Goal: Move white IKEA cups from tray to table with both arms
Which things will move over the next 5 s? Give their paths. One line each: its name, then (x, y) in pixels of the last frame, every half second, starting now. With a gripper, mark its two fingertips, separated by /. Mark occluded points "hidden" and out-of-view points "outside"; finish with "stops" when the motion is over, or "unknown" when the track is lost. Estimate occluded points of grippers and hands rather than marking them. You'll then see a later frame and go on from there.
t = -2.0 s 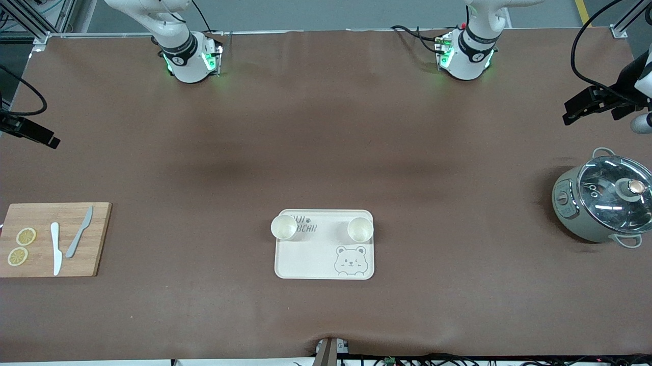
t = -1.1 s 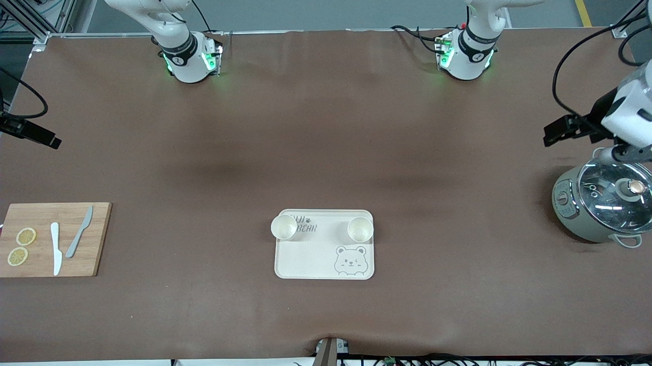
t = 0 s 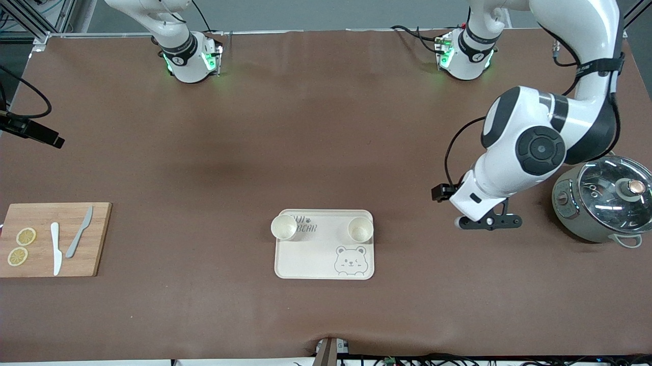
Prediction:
white cup: (360, 230) (360, 230) (360, 230) (360, 230) (360, 230) (367, 235) (379, 242) (393, 249) (435, 245) (471, 240) (491, 234)
robot's left gripper: (440, 196)/(475, 194) (414, 209)/(446, 205) (386, 224)/(416, 217) (370, 232)/(396, 226) (363, 228)/(384, 223) (364, 223)/(373, 222) (373, 230)/(374, 230) (405, 246)/(406, 246) (448, 245)/(449, 245) (480, 236)/(482, 235) (499, 227)/(500, 226)
robot's right gripper: (19, 129)/(59, 142) (18, 129)/(57, 142) (18, 129)/(57, 142) (20, 132)/(58, 145) (22, 133)/(60, 146) (36, 142)/(74, 154) (53, 158)/(90, 169) (102, 180)/(130, 191) (151, 183)/(178, 197) (205, 218)/(231, 228) (237, 217)/(262, 229)

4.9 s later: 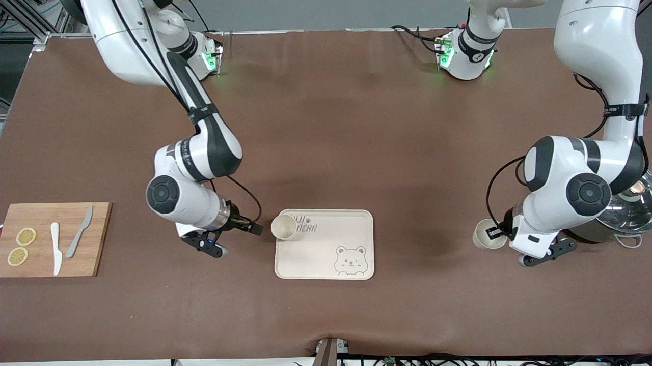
white cup: (489, 234) (500, 231) (497, 223) (493, 217) (488, 212) stops
white cup: (284, 228) (284, 228) (284, 228) (279, 227) (245, 218) (188, 201) (173, 190) (157, 180) (152, 176) stops
robot's left gripper: (497, 228)/(498, 228) (511, 224)/(512, 223) (506, 215)/(507, 215) (503, 208)/(503, 208) (496, 206)/(498, 205) (493, 215)/(512, 206) (519, 216)/(546, 202) (554, 208)/(584, 191) (584, 175)/(622, 159) (585, 156)/(626, 140) (588, 148)/(632, 135)
robot's right gripper: (234, 219)/(259, 230) (258, 217)/(281, 229) (269, 218)/(281, 224) (274, 221)/(275, 221) (238, 214)/(238, 214) (166, 196)/(166, 196) (146, 183)/(146, 183) (138, 176)/(139, 176) (127, 178)/(143, 177) (74, 190)/(106, 187) (16, 187)/(55, 189)

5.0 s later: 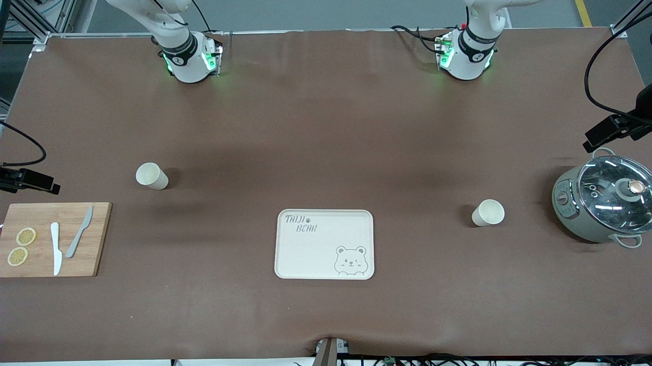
robot's left gripper: (588, 148)/(632, 135) (570, 132)/(612, 122) (549, 128)/(591, 120) (552, 129)/(595, 120) (553, 129)/(595, 121) (549, 126)/(591, 118) (549, 125)/(591, 116) (547, 127)/(589, 119) (548, 128)/(590, 120) (548, 133)/(590, 126) (548, 137)/(591, 129)
robot's right gripper: (16, 187)/(55, 188) (9, 128)/(53, 129) (6, 114)/(53, 114) (15, 121)/(61, 119) (15, 117)/(61, 116) (20, 121)/(66, 119) (21, 121)/(66, 119) (15, 120)/(59, 119) stops

